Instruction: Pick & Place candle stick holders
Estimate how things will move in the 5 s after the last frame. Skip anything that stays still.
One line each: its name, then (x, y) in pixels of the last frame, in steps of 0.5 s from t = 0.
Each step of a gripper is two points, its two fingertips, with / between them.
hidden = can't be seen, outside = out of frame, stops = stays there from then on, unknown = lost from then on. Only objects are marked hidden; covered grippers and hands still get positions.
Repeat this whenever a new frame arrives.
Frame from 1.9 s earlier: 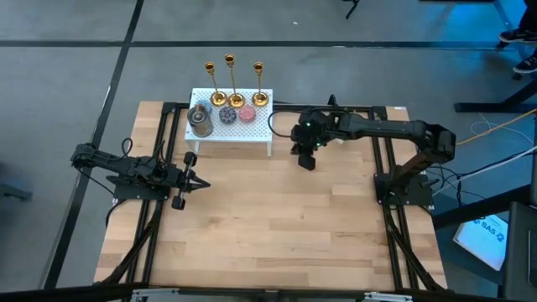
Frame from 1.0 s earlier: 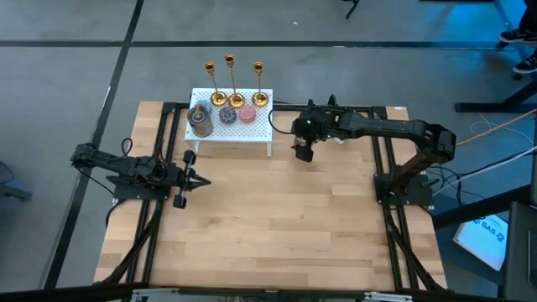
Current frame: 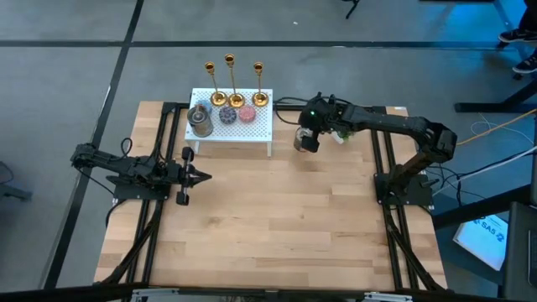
silver glass candle jar: (303, 140) (303, 140) (303, 140) (301, 143) (300, 145) (299, 146) (298, 147) (297, 151) (282, 146) (267, 136) (262, 123)
robot's right gripper: (301, 138)/(308, 119) (299, 138)/(306, 120) (298, 138)/(305, 121) (300, 147)/(306, 131) (298, 150)/(304, 134) (295, 153)/(299, 137) (293, 155)/(297, 140) (296, 158)/(298, 142) (288, 156)/(285, 139) (266, 143)/(264, 124) (263, 132)/(262, 114)

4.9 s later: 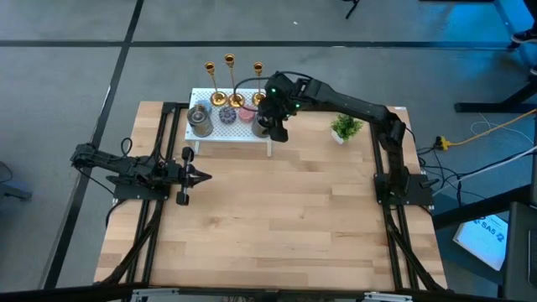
robot's left gripper: (212, 177)/(212, 177) (212, 177)/(212, 177) (212, 177)/(212, 177) (212, 177)/(212, 177) (212, 177)/(212, 177) (212, 177)/(212, 177) (212, 177)/(212, 177) (212, 177)/(212, 177) (206, 169)/(206, 170) (205, 156)/(205, 157) (222, 143)/(223, 145)
robot's right gripper: (263, 133)/(262, 115) (259, 131)/(257, 110) (258, 130)/(256, 110) (256, 127)/(256, 106) (269, 125)/(268, 104) (285, 137)/(283, 125) (295, 142)/(295, 141) (281, 136)/(281, 136) (272, 130)/(272, 130) stops

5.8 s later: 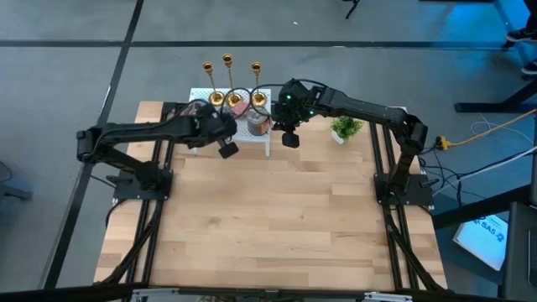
silver glass candle jar: hidden hidden (196, 117) (196, 117) (196, 117) (196, 117) (197, 117) (202, 117) (206, 117) stops
robot's left gripper: (228, 128)/(228, 128) (224, 121)/(224, 121) (229, 122)/(229, 122) (177, 108)/(177, 108) (172, 110)/(172, 110) (173, 112)/(173, 112) (181, 113)/(181, 113) (190, 116)/(190, 116) (196, 122)/(196, 122) (201, 127)/(201, 127) (193, 121)/(193, 121)
robot's right gripper: (273, 129)/(273, 129) (273, 129)/(273, 129) (273, 130)/(273, 130) (273, 130)/(273, 130) (274, 130)/(274, 130) (274, 130)/(274, 130) (274, 130)/(274, 130) (274, 130)/(274, 130) (269, 133)/(269, 133) (262, 135)/(262, 135) (272, 124)/(272, 124)

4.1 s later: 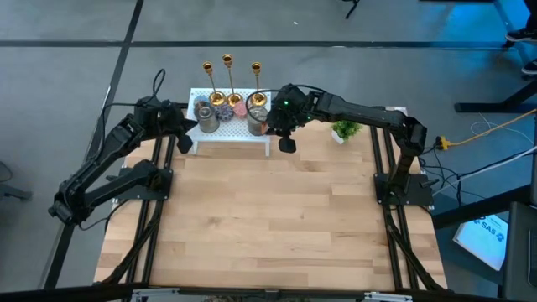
robot's left gripper: (197, 123)/(197, 123) (202, 129)/(202, 129) (195, 123)/(195, 123) (207, 127)/(207, 127) (211, 138)/(211, 138) (205, 152)/(205, 152) (209, 165)/(209, 165) (212, 161)/(212, 161) (212, 153)/(212, 153) stops
robot's right gripper: (267, 134)/(267, 134) (266, 139)/(266, 139) (271, 126)/(271, 126) (265, 128)/(265, 128) (274, 138)/(274, 138) (279, 143)/(279, 143) (289, 163)/(289, 162) (298, 168)/(298, 167) (312, 163)/(313, 163) (322, 164)/(322, 164) (331, 168)/(331, 168)

